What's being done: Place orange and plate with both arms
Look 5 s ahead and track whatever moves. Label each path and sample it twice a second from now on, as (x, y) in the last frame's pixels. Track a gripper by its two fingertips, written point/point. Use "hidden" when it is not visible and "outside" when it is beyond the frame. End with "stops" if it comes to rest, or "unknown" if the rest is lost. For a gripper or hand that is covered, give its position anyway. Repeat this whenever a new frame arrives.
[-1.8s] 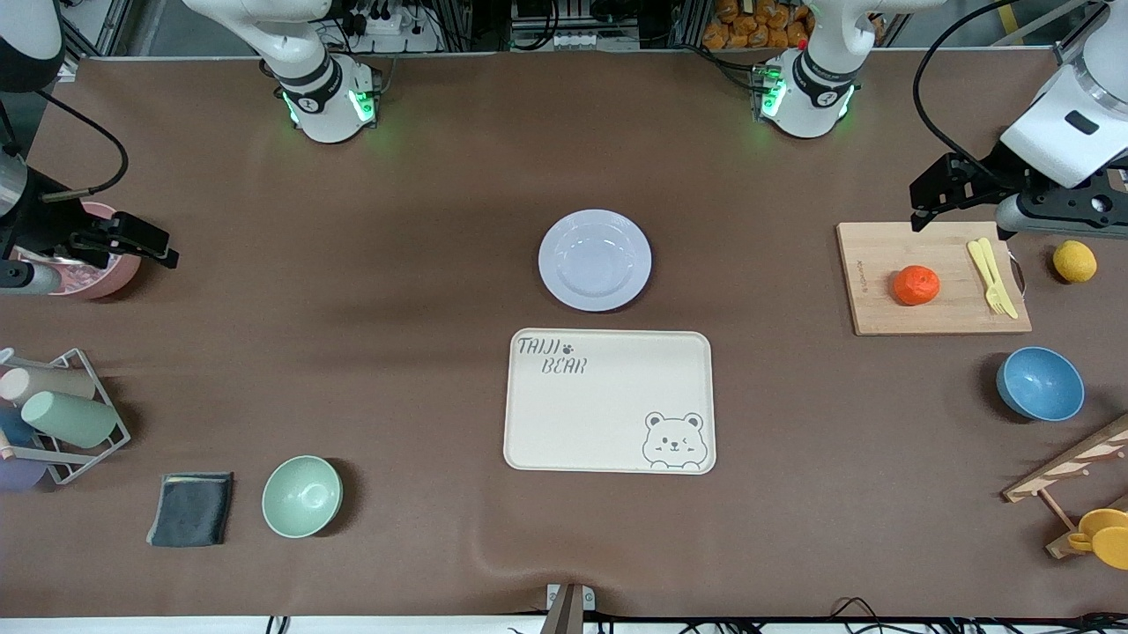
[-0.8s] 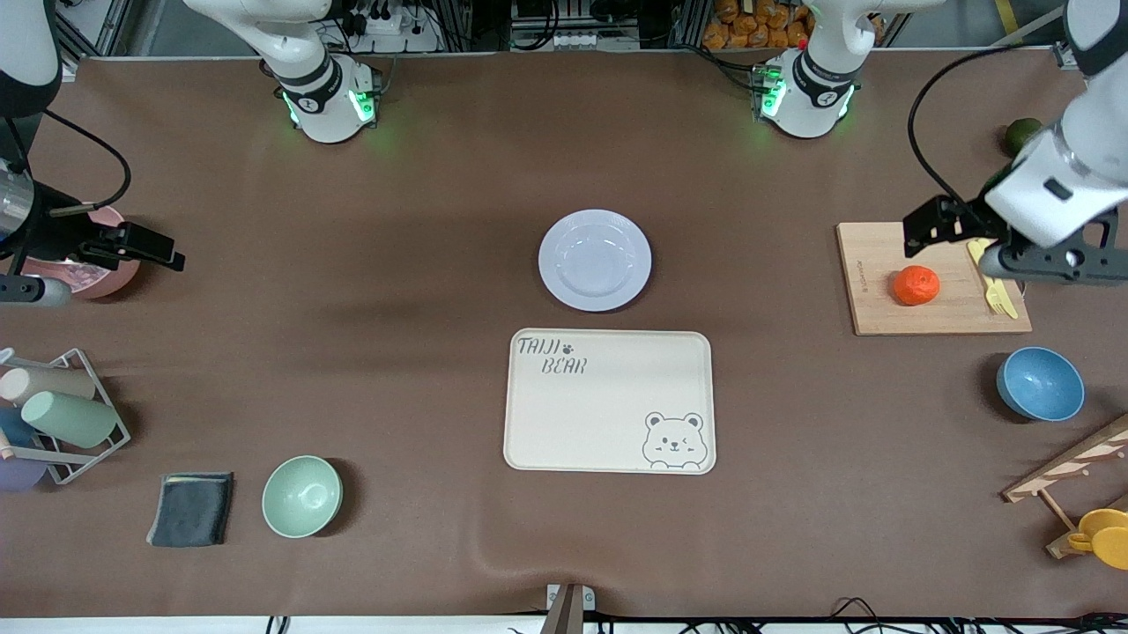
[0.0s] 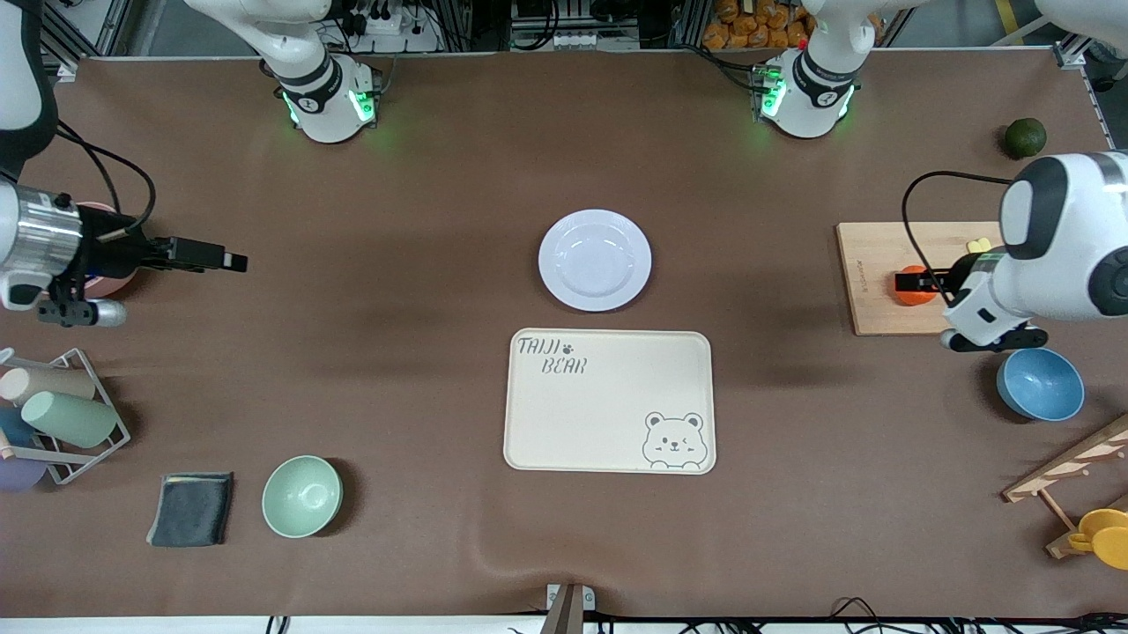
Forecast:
orange: (915, 285) (915, 285) (915, 285) (915, 285) (915, 285) hidden hidden (654, 271) (632, 272) (600, 273) (596, 270)
robot's left gripper: (904, 280)/(960, 276) (885, 283)/(936, 282) (892, 281)/(943, 281) (893, 285)/(942, 286) (898, 291)/(935, 292) (879, 302)/(918, 304) (791, 302)/(832, 302) (652, 275)/(690, 273) (578, 262)/(612, 260) (578, 265)/(611, 263) (565, 274)/(610, 270)
robot's right gripper: (202, 265)/(242, 265) (276, 291)/(301, 297) (318, 292)/(334, 303) (341, 296)/(350, 306) (355, 302)/(362, 310) (382, 305)/(388, 310) (418, 302)/(426, 305) (438, 297)/(448, 298) (459, 289)/(471, 290) (474, 285)/(486, 284) (485, 281)/(499, 278)

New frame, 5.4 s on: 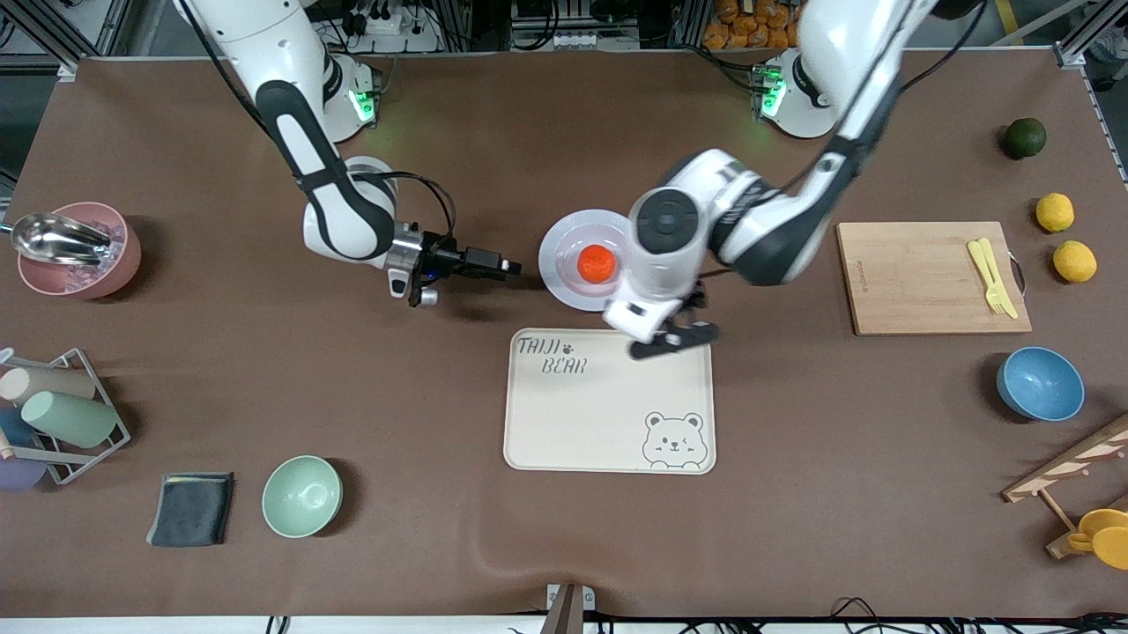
orange: (596, 264) (596, 264) (596, 264) (600, 269) (604, 290) (602, 325) (608, 390) (610, 412) (614, 407) (618, 402) (620, 400)
pale lavender plate: (594, 259) (594, 259) (594, 259) (597, 260) (600, 276) (598, 308) (606, 373) (610, 394) stops
robot's left gripper: (626, 323)/(677, 311) (761, 353)/(822, 342) (862, 317)/(931, 314) (938, 236)/(1014, 238) (915, 212)/(989, 217) (940, 190)/(1019, 200) stops
robot's right gripper: (506, 275)/(520, 270) (524, 270)/(538, 264) (542, 265)/(553, 259) (558, 261)/(559, 260) (562, 266)/(563, 266) (549, 301)/(550, 301) (562, 362)/(563, 362) (567, 379)/(568, 380) (561, 380)/(566, 383) (546, 382)/(556, 386) (525, 391)/(537, 397)

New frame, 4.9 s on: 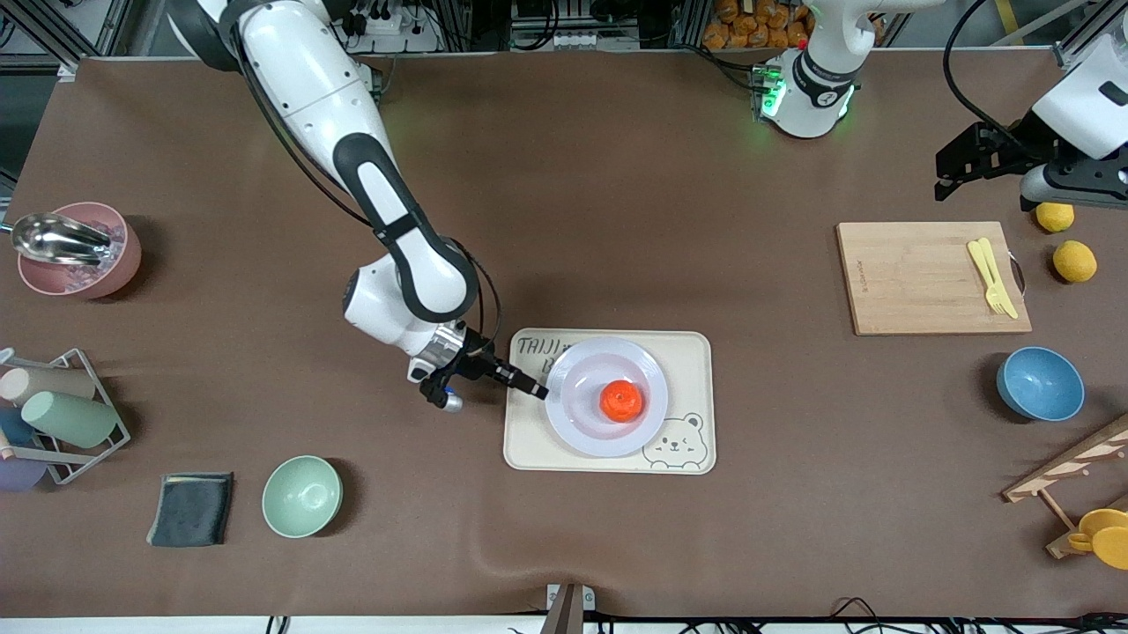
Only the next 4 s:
robot's right gripper: (533, 389)/(545, 395) (463, 395)/(476, 402) (353, 381)/(382, 390) (235, 346)/(272, 347) (143, 304)/(197, 304) (128, 256)/(185, 257) (135, 239)/(193, 240) (112, 255)/(172, 256) (103, 260)/(169, 261)

